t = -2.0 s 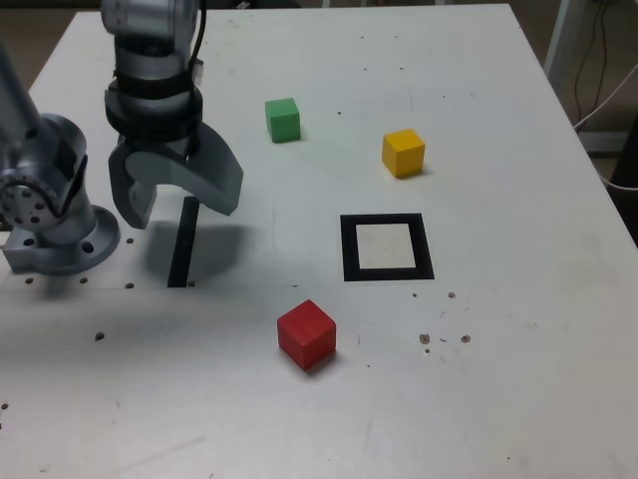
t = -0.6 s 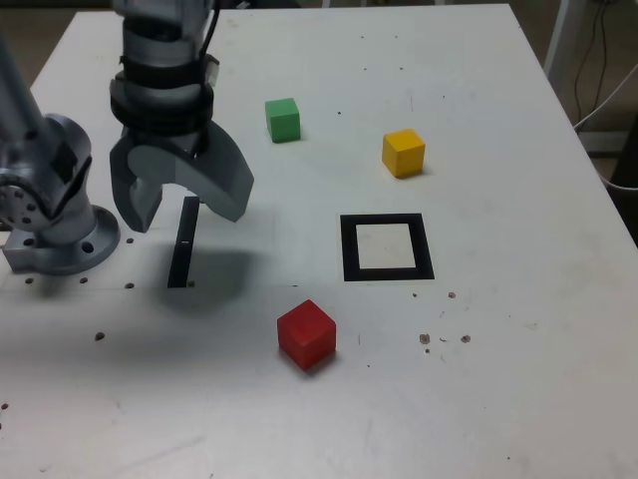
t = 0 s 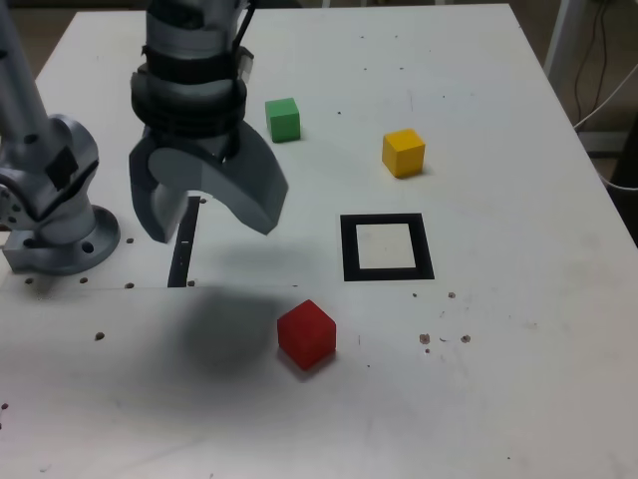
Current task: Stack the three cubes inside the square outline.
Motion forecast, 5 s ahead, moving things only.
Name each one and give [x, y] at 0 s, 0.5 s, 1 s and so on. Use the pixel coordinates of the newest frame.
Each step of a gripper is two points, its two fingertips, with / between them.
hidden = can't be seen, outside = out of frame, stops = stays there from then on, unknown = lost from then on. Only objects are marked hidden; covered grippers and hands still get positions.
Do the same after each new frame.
red cube: [307, 334] [307, 334] [307, 334] [307, 334] [307, 334] [307, 334] [307, 334] [307, 334] [306, 334] [303, 334] [300, 323]
gripper: [271, 250]/[174, 225] [307, 276]/[205, 249] [337, 322]/[233, 288] [346, 326]/[245, 290] [341, 333]/[252, 278] [329, 371]/[255, 296] [332, 372]/[263, 296] [342, 383]/[275, 312] [340, 384]/[280, 322] [313, 351]/[286, 325] [311, 351]/[285, 325]

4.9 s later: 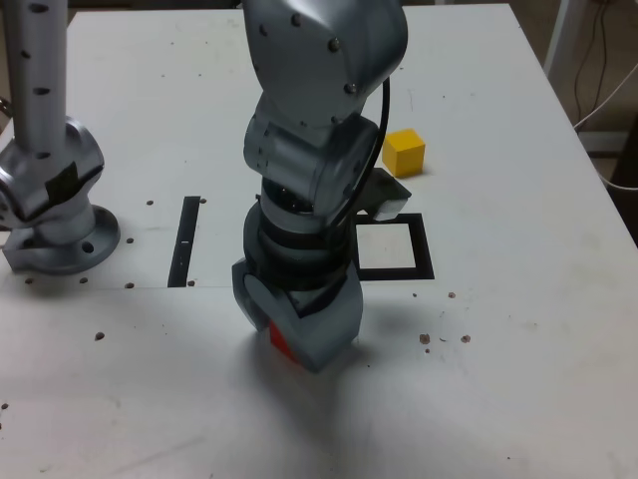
red cube: [298, 330] [304, 302] [334, 242] [362, 211] [376, 220] [379, 231] [382, 236] stops
gripper: [312, 351]/[285, 325] [314, 337]/[287, 311] [355, 268]/[320, 249] [383, 231]/[346, 221] [394, 238]/[358, 230] [396, 247]/[361, 240] [398, 257]/[364, 250] [438, 258]/[362, 244] [430, 256]/[352, 241] [429, 200]/[347, 186] [431, 168]/[349, 154]

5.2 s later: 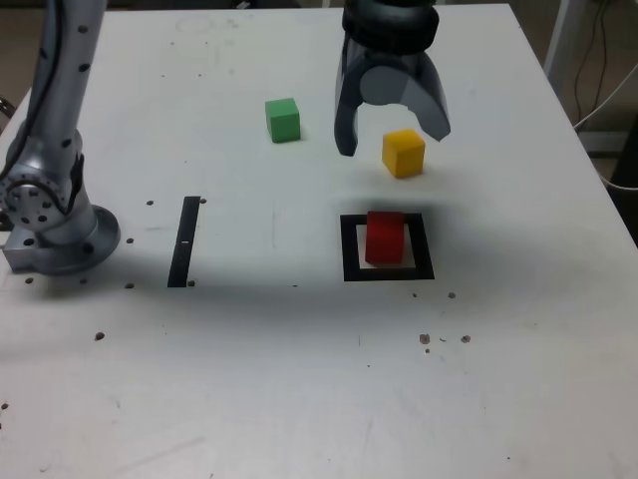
yellow cube: [404, 153] [404, 153] [404, 153] [404, 153] [404, 153] [404, 153] [404, 153] [403, 153] [398, 149] [385, 135] [374, 153]
gripper: [433, 158]/[353, 145] [447, 140]/[371, 130] [454, 144]/[382, 136] [442, 145]/[374, 141] [436, 157]/[369, 151] [430, 165]/[372, 159] [404, 172]/[376, 170] [404, 169]/[382, 167] [402, 166]/[380, 164] [391, 146]/[367, 143] [380, 170]/[353, 166]

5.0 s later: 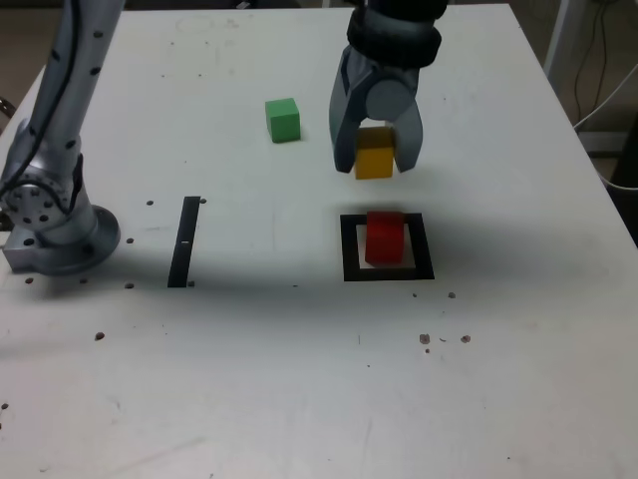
yellow cube: [374, 153] [377, 190] [380, 200] [384, 205] [387, 208] stops
gripper: [380, 170]/[353, 166] [384, 208]/[355, 202] [388, 218]/[359, 213] [393, 223]/[364, 217] [438, 236]/[362, 221] [442, 226]/[356, 210] [431, 179]/[342, 166] [406, 143]/[321, 134] [373, 105]/[294, 101] [343, 85]/[269, 82] [333, 84]/[263, 81]

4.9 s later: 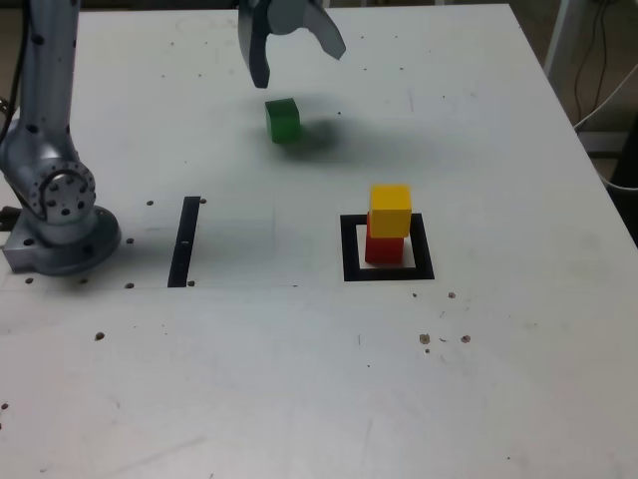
green cube: [283, 120] [283, 120] [283, 120] [283, 120] [283, 120] [282, 120] [276, 118] [275, 104] [309, 102] [345, 119] [375, 144]
gripper: [334, 83]/[263, 80] [333, 87]/[262, 79] [325, 96]/[255, 87] [323, 130]/[255, 121] [310, 142]/[258, 136] [282, 136]/[261, 133] [281, 136]/[260, 133] [280, 118]/[258, 115] [318, 117]/[292, 114] [355, 137]/[327, 135] [383, 160]/[353, 157]

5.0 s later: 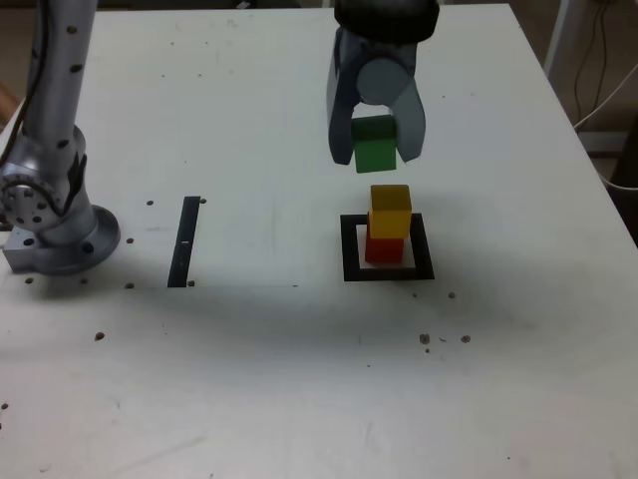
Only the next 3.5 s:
green cube: [375, 144] [389, 171] [392, 177] stops
gripper: [383, 160]/[353, 157] [397, 187]/[367, 182] [400, 193]/[370, 188] [445, 201]/[362, 186] [449, 164]/[356, 152] [405, 143]/[310, 131] [294, 158]/[203, 146] [238, 215]/[150, 203]

